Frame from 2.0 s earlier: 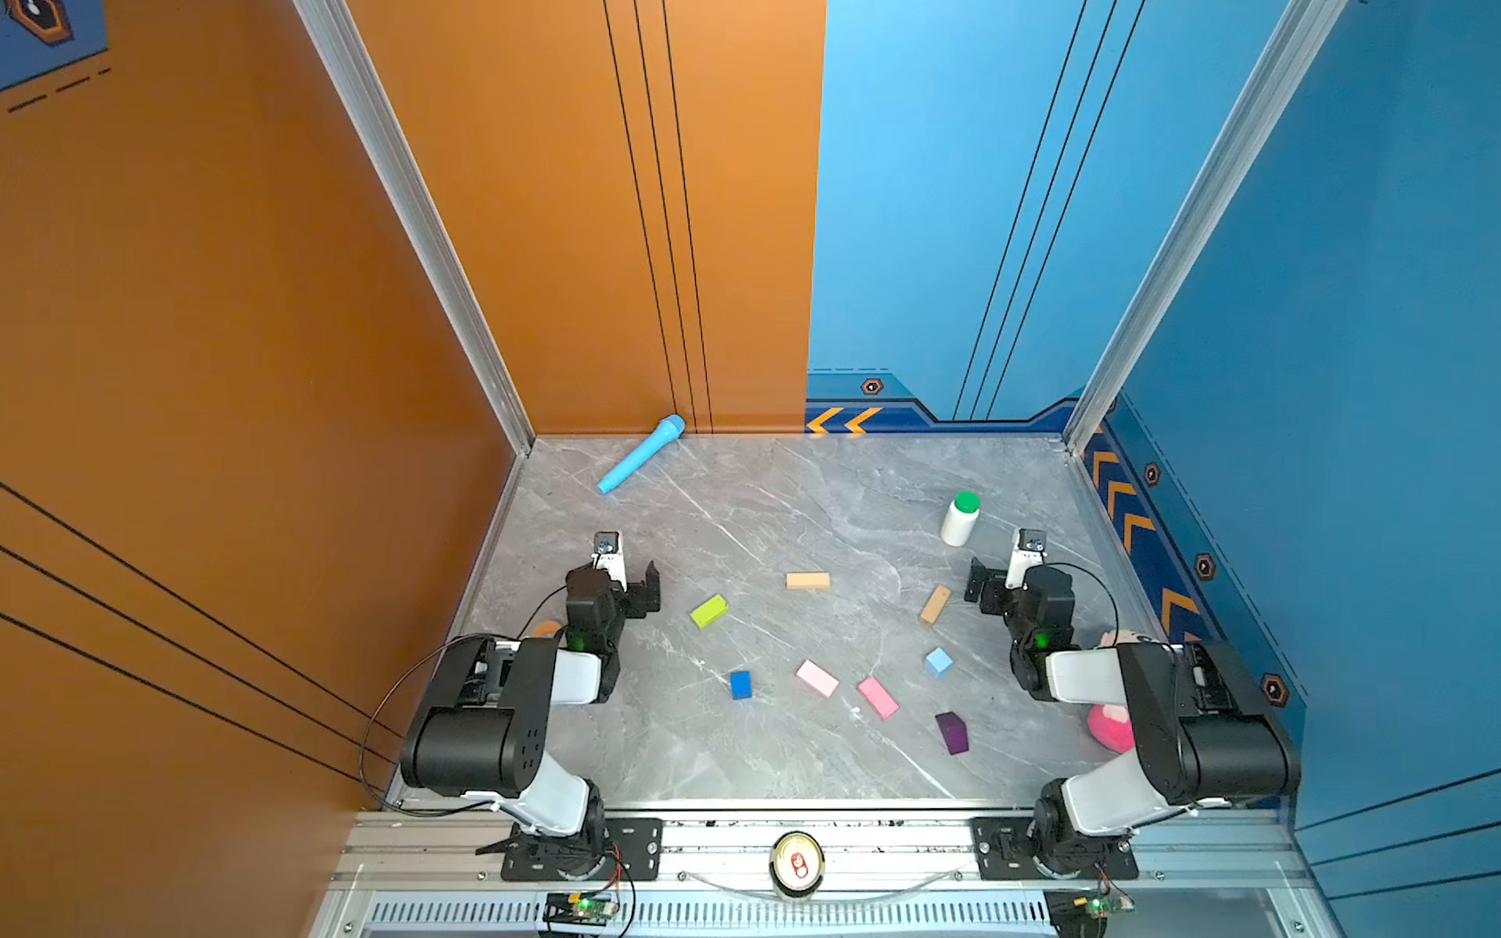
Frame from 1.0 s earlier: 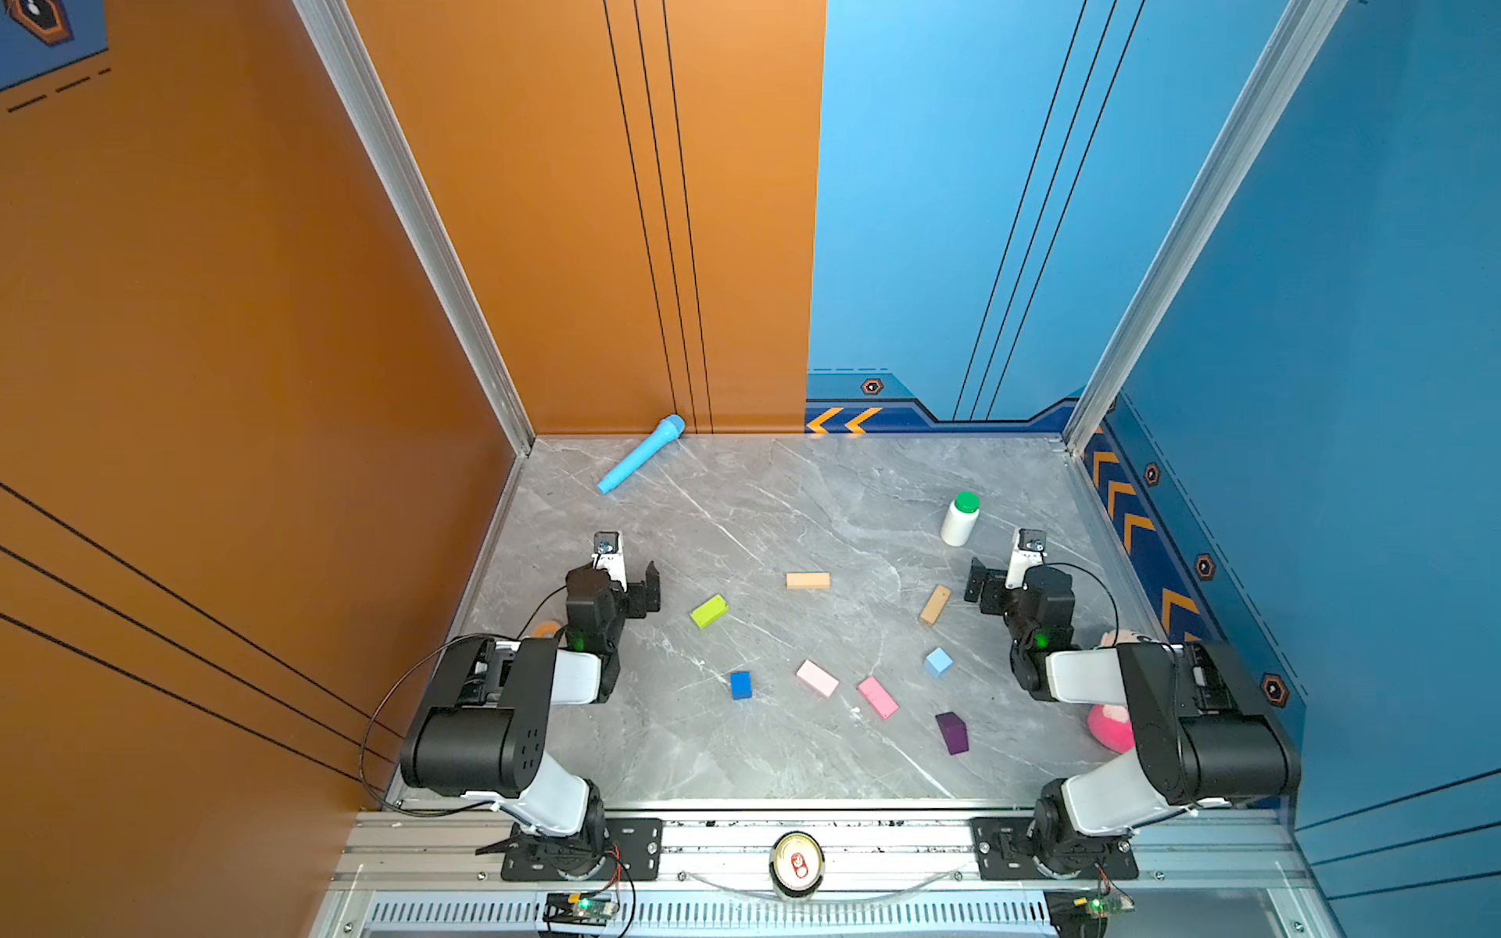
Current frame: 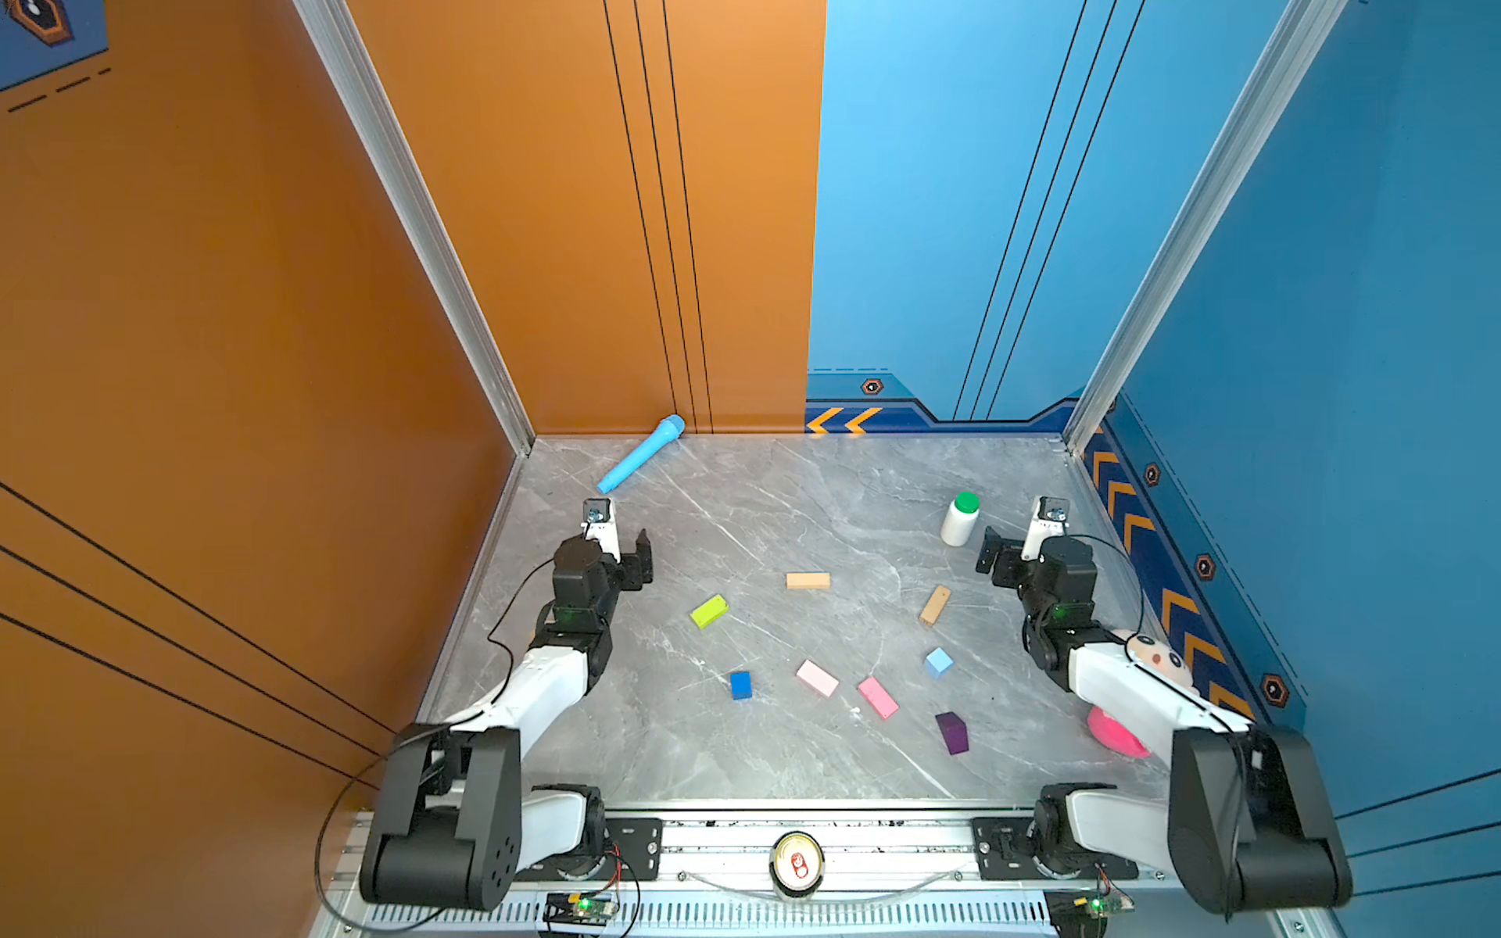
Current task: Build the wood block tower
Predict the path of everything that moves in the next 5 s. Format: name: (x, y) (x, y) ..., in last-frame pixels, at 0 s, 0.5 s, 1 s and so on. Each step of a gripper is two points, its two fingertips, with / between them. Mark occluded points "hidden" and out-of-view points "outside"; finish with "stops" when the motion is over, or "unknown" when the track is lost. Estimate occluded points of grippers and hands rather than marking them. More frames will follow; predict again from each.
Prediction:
robot's left gripper: (594, 533)/(644, 533) (637, 522)/(681, 522) (674, 547)/(715, 549) (669, 544)/(710, 546) (654, 547)/(697, 547) (647, 548)/(689, 546) stops
robot's right gripper: (989, 531)/(1050, 539) (970, 531)/(1029, 536) (883, 575)/(934, 571) (805, 586)/(852, 578) (778, 581)/(831, 573) (787, 580)/(840, 574) (786, 576)/(838, 572) (787, 578)/(830, 576) (787, 574)/(826, 573) (789, 561)/(828, 561) (788, 556)/(833, 557)

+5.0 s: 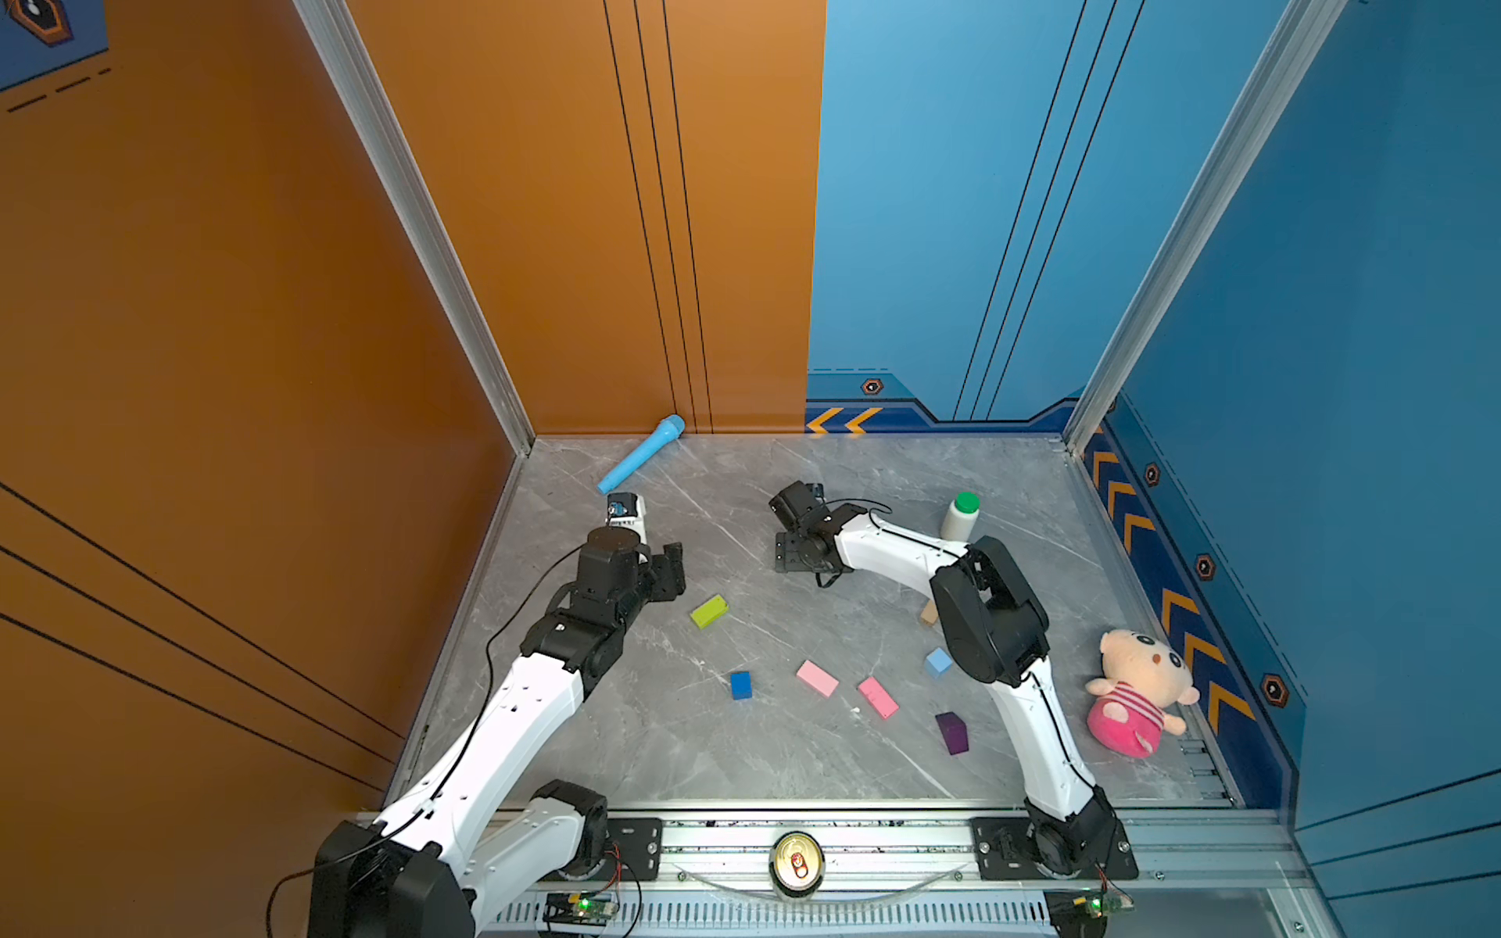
robot's right gripper: (788, 556)/(833, 557) (786, 557)/(837, 557) (782, 547)/(834, 546) (847, 529)/(899, 532) (926, 582)/(953, 587) (916, 600)/(951, 608) (905, 609)/(940, 619) (875, 598)/(909, 607) (884, 596)/(922, 604) (911, 586)/(968, 599) (914, 591)/(972, 603)

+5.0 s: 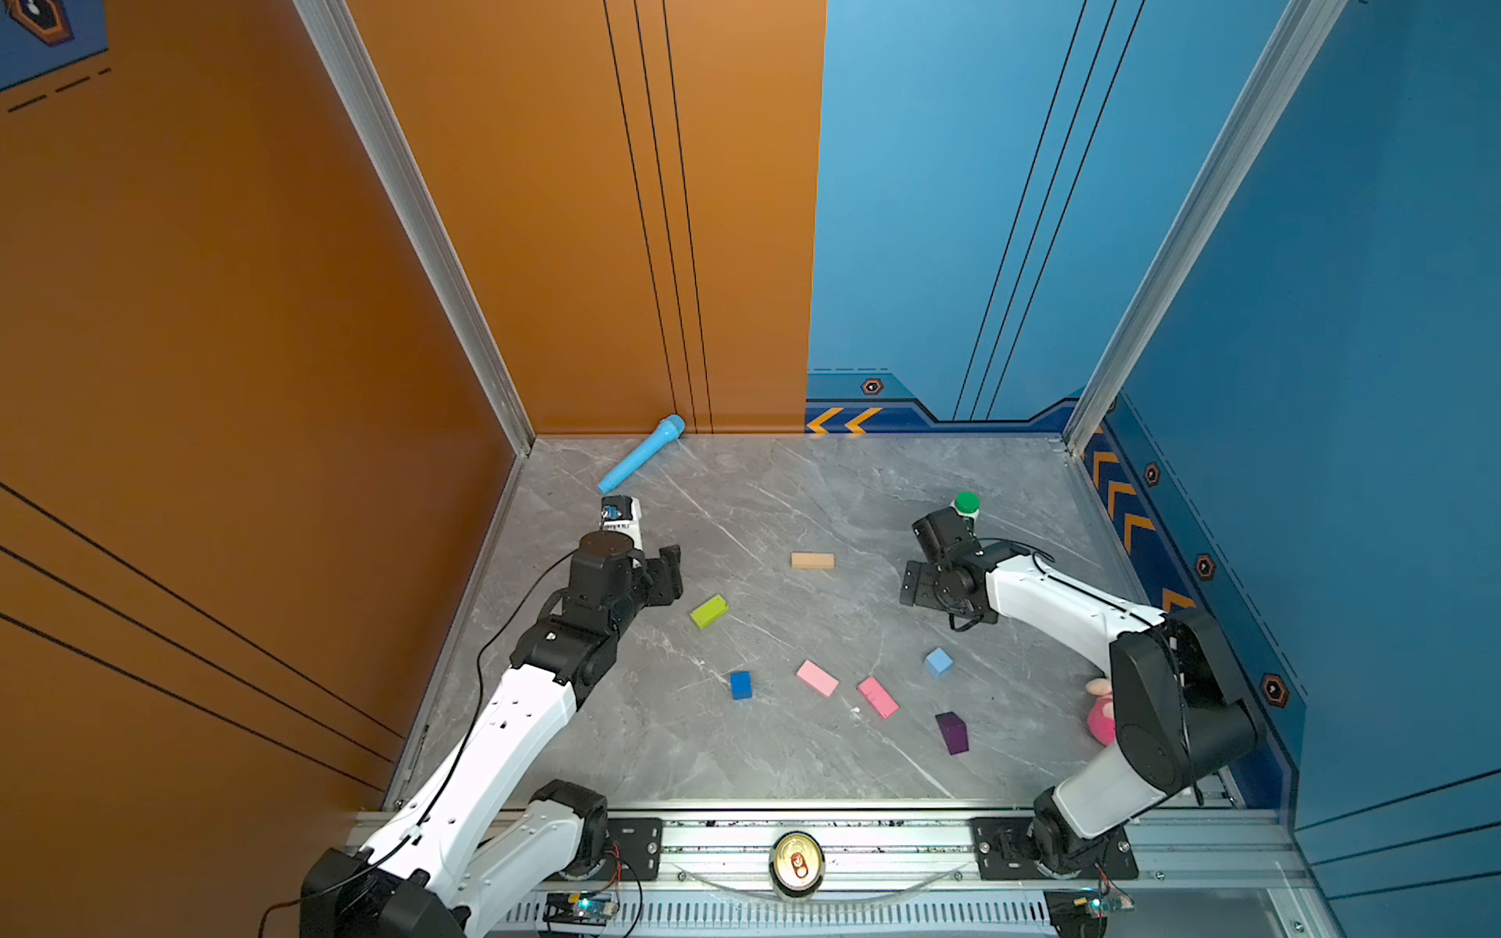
robot's right gripper: (914, 591)/(972, 603) (912, 591)/(969, 605) (902, 590)/(957, 604) (899, 588)/(952, 601) (901, 587)/(949, 599) (900, 589)/(948, 601) (902, 590)/(946, 601) (890, 592)/(932, 601) (839, 590)/(879, 593) (810, 583)/(850, 583) (798, 576)/(838, 576)

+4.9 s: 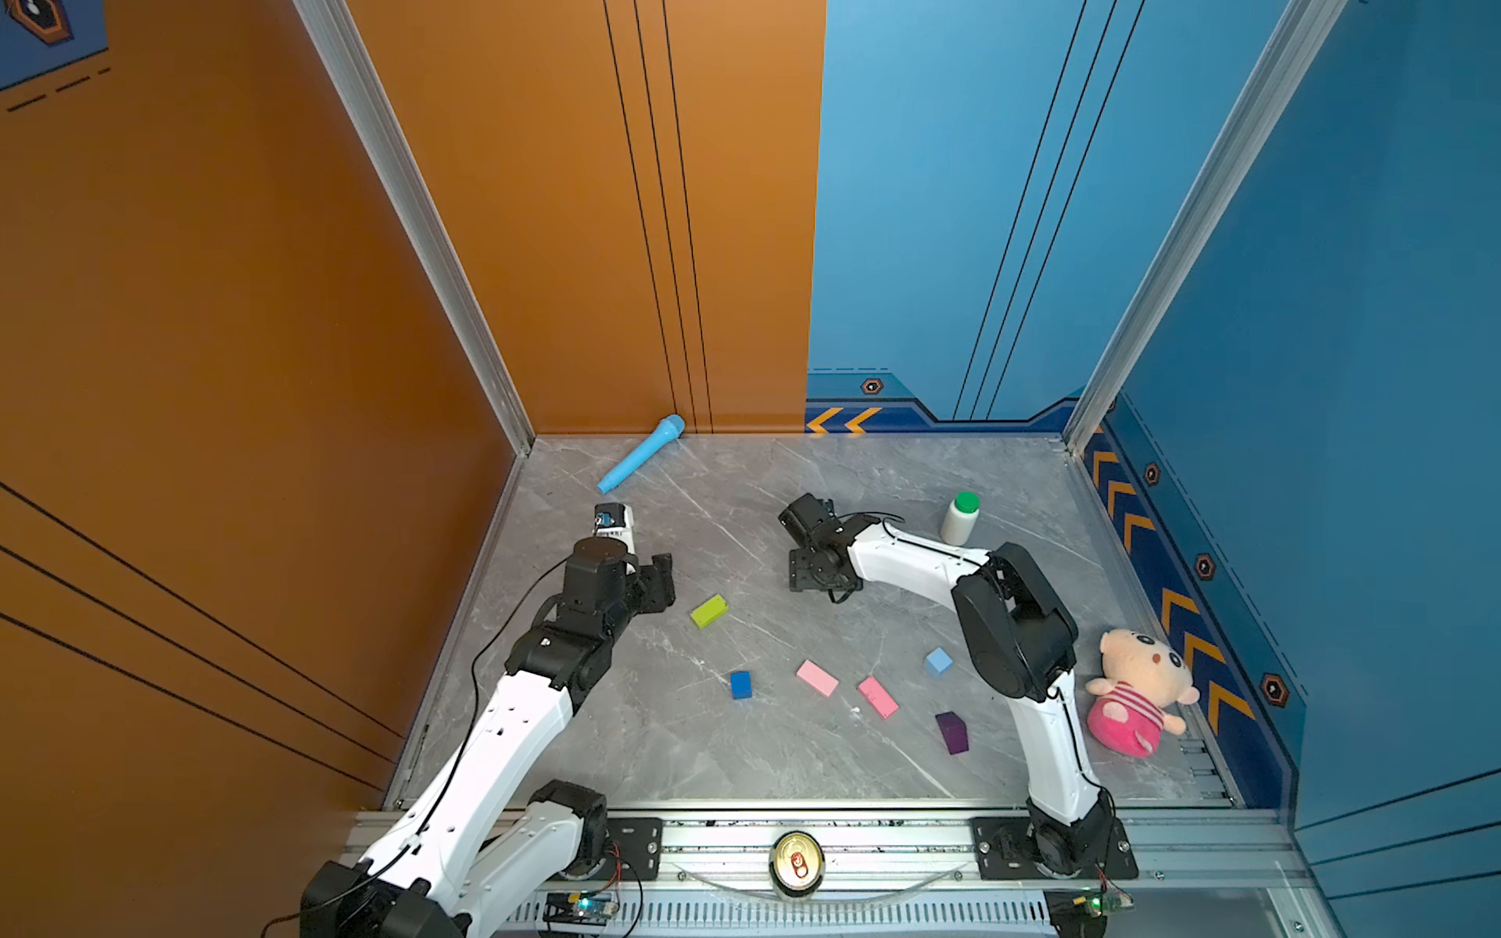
robot's left gripper: (626, 563)/(669, 559) (625, 563)/(667, 559) (622, 562)/(665, 558) (620, 563)/(663, 558) (619, 564)/(662, 559) (617, 563)/(660, 558) (617, 562)/(659, 558) (617, 563)/(660, 558) (626, 562)/(662, 558) (727, 559)/(727, 559) (771, 567)/(772, 567)
robot's right gripper: (800, 578)/(840, 577) (796, 575)/(837, 575) (794, 573)/(834, 572) (793, 573)/(835, 572) (792, 570)/(834, 570) (788, 569)/(837, 570) (786, 570)/(838, 570) (784, 577)/(837, 575) (794, 571)/(849, 570) (855, 560)/(861, 561) (856, 563)/(856, 563)

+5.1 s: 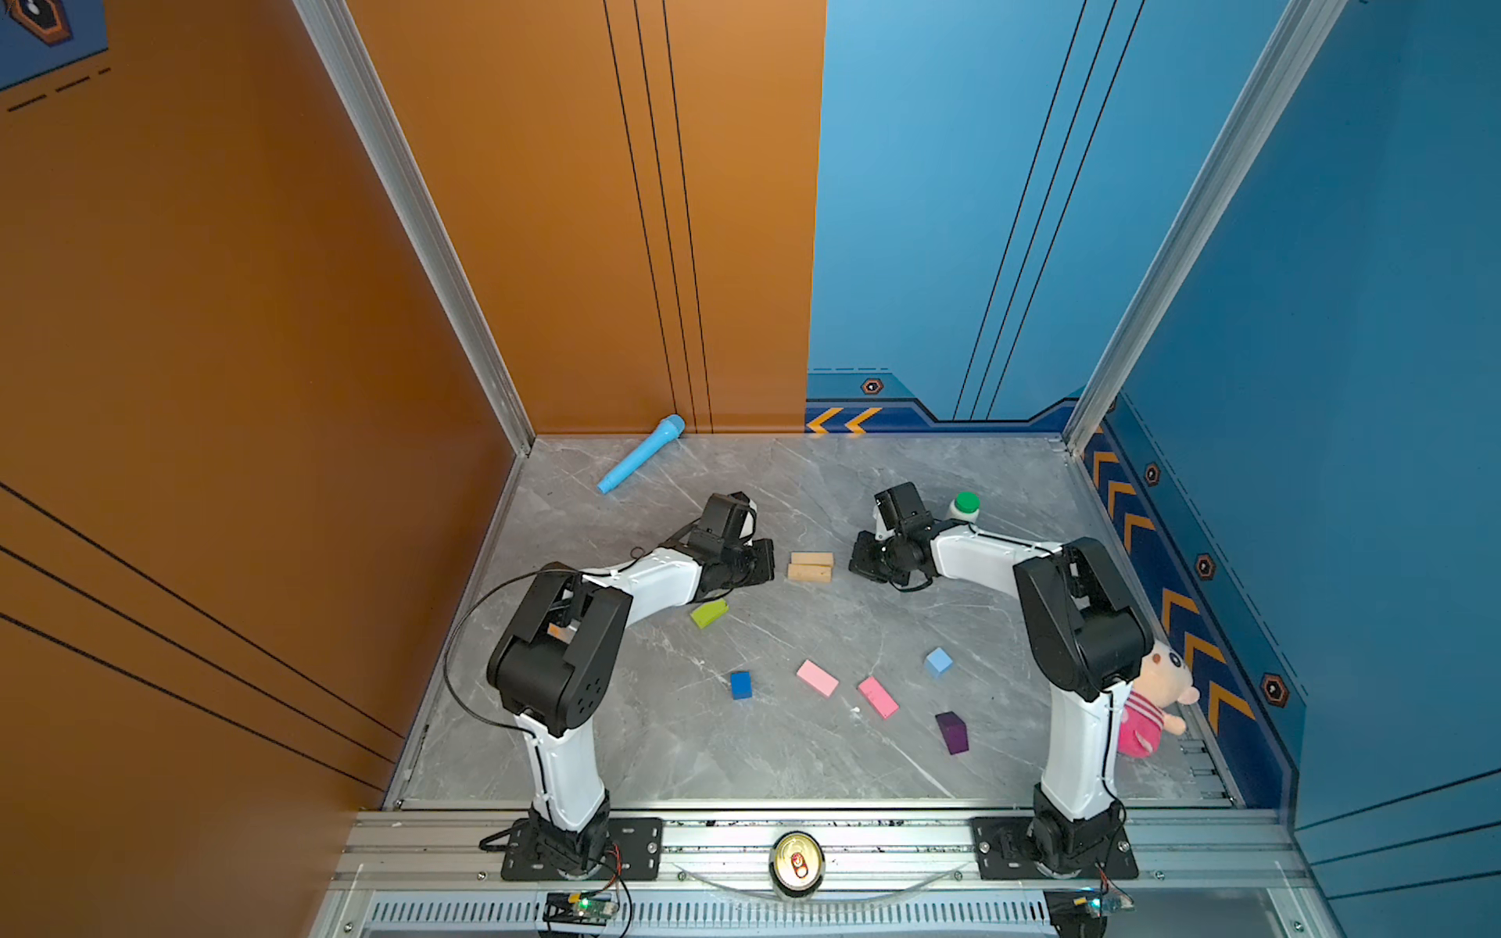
robot's left gripper: (773, 565)/(774, 565) (772, 574)/(773, 574) (771, 579)/(772, 578) (771, 579)/(772, 579) (771, 579)/(772, 579) (770, 575)/(771, 575) (763, 571)/(764, 571) (747, 569)/(747, 569) stops
robot's right gripper: (854, 566)/(855, 566) (844, 561)/(845, 561) (835, 560)/(836, 561) (833, 560)/(834, 560) (833, 560)/(833, 560) (845, 565)/(846, 565) (848, 585)/(848, 585) (827, 612)/(827, 613) (814, 600)/(815, 601) (814, 591)/(815, 591) (818, 586)/(819, 587)

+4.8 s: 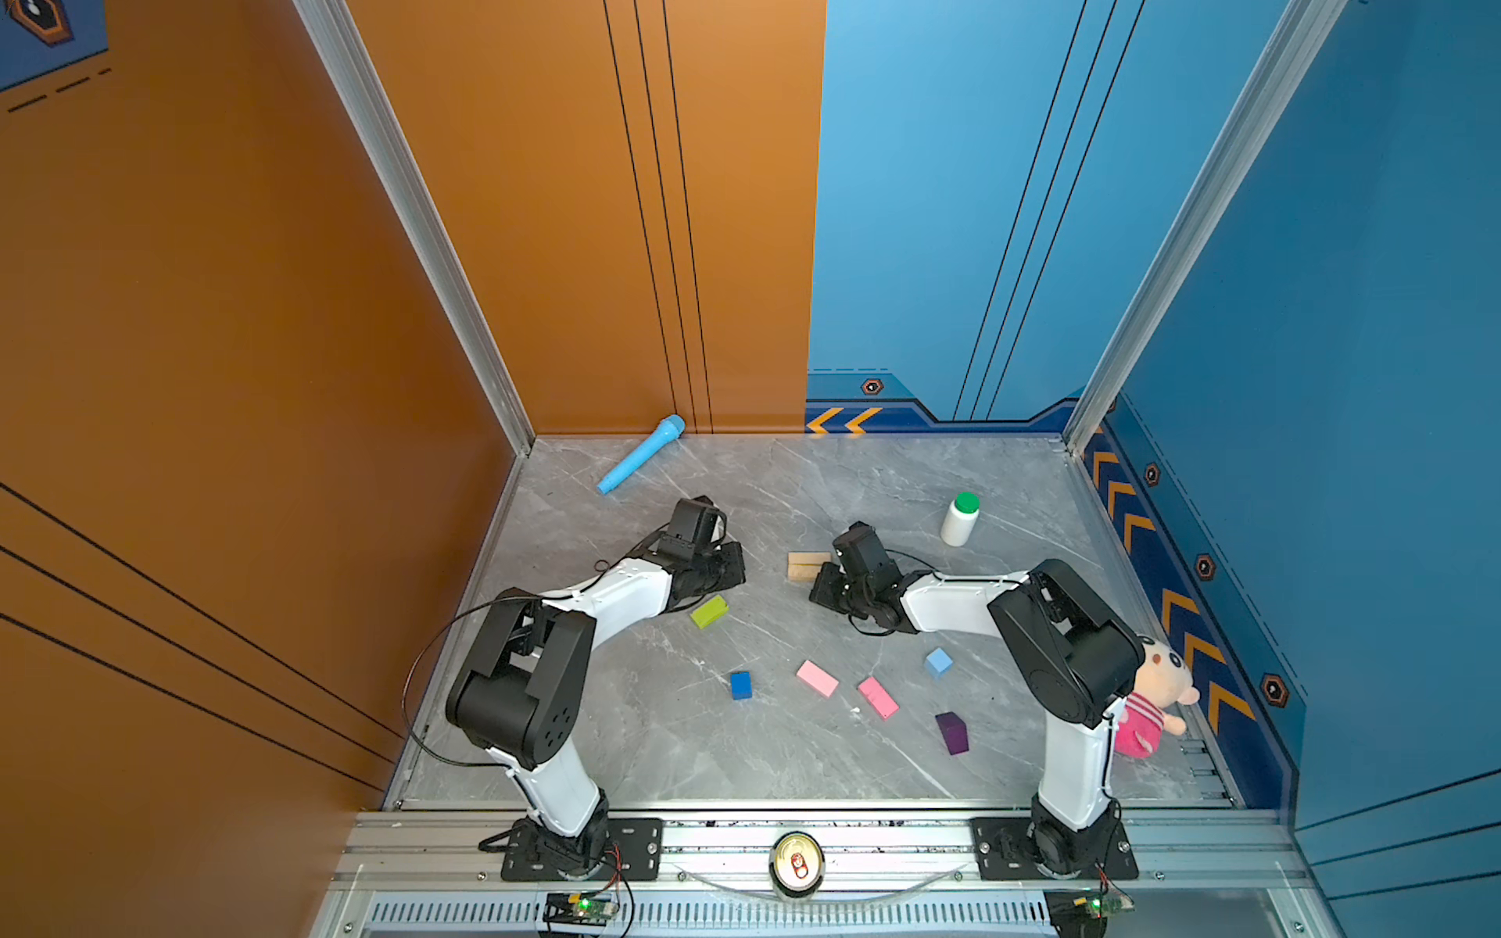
robot's right gripper: (817, 588)/(817, 588) (819, 582)/(819, 582) (818, 582)/(818, 582) (806, 586)/(807, 587) (802, 583)/(802, 584) (801, 582)/(802, 583) (836, 601)/(837, 601) (859, 565)/(859, 565) (836, 552)/(837, 552) stops

